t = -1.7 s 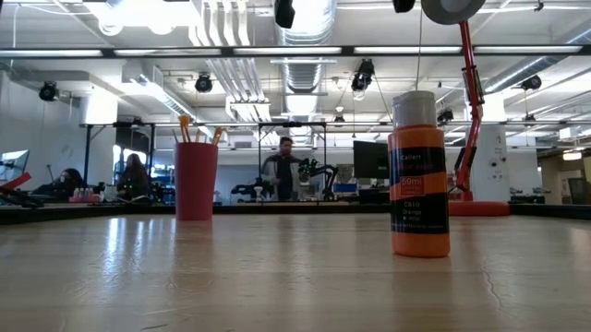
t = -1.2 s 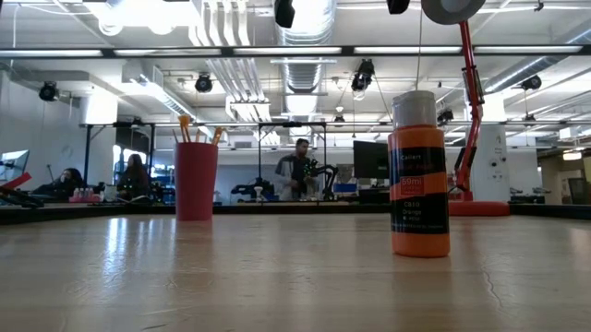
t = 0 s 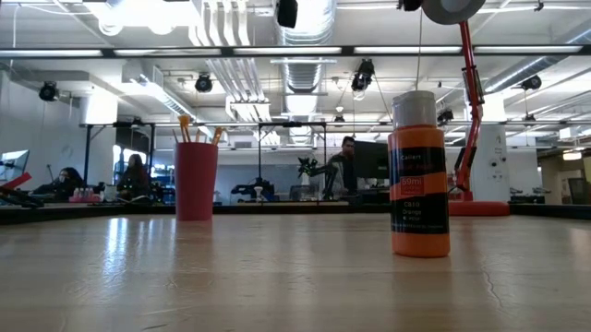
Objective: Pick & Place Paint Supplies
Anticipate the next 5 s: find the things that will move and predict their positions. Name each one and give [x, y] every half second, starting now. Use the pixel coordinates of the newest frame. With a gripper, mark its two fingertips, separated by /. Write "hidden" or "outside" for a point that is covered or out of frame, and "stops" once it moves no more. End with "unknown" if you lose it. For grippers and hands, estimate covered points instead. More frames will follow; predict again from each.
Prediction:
robot's left gripper: outside outside outside outside [265, 3]/outside [265, 3]/outside [264, 4]/outside [262, 8]/outside stops
robot's right gripper: outside outside outside outside outside outside [589, 32]/[572, 43] outside/[588, 44] outside outside outside

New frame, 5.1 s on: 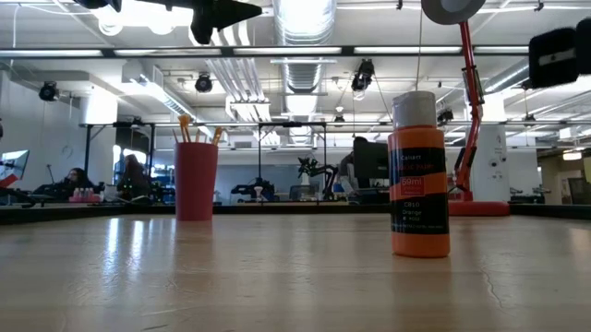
robot's right gripper: outside outside outside/[586, 53] outside/[587, 65] outside/[589, 79] outside/[570, 100] outside/[575, 122] outside/[578, 130] outside/[568, 140] outside/[578, 137] outside/[574, 138]

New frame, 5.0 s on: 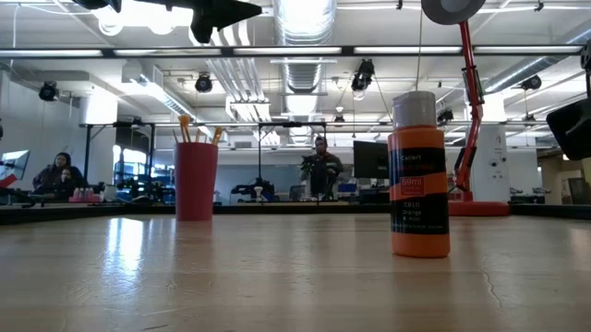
robot's left gripper: [261, 9]/outside [261, 8]/outside [261, 8]/outside [261, 9]/outside [261, 9]/outside [259, 33]/[266, 20] [254, 41]/[262, 33] stops
robot's right gripper: outside/[574, 138] outside/[570, 122] outside/[563, 43] outside outside outside outside outside [412, 20]/[396, 52] [413, 54]/[388, 91] [421, 92]/[396, 121]

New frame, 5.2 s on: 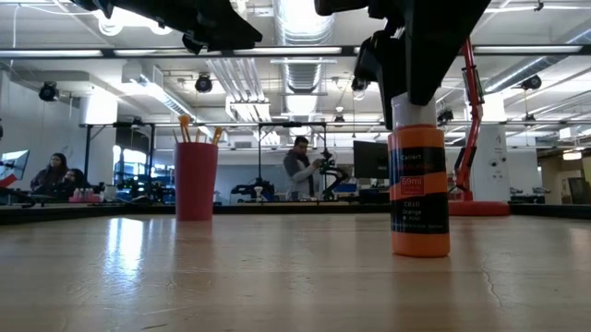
orange paint bottle: [418, 175] [417, 174] [439, 128] [494, 9] hidden hidden hidden hidden hidden hidden hidden
robot's right gripper: [420, 94]/[397, 122] [422, 113]/[406, 129] [424, 117]/[412, 128] outside outside outside outside outside outside outside outside

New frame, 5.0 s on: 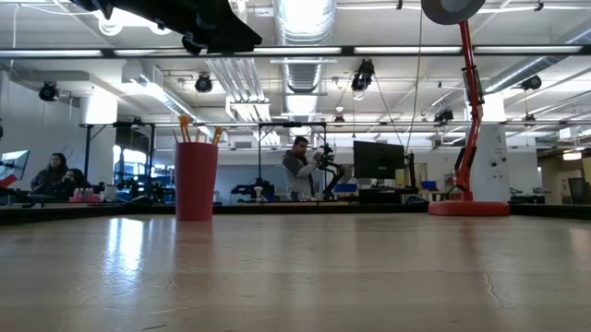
robot's right gripper: outside outside outside [579, 42]/[553, 59] outside outside outside outside outside outside outside

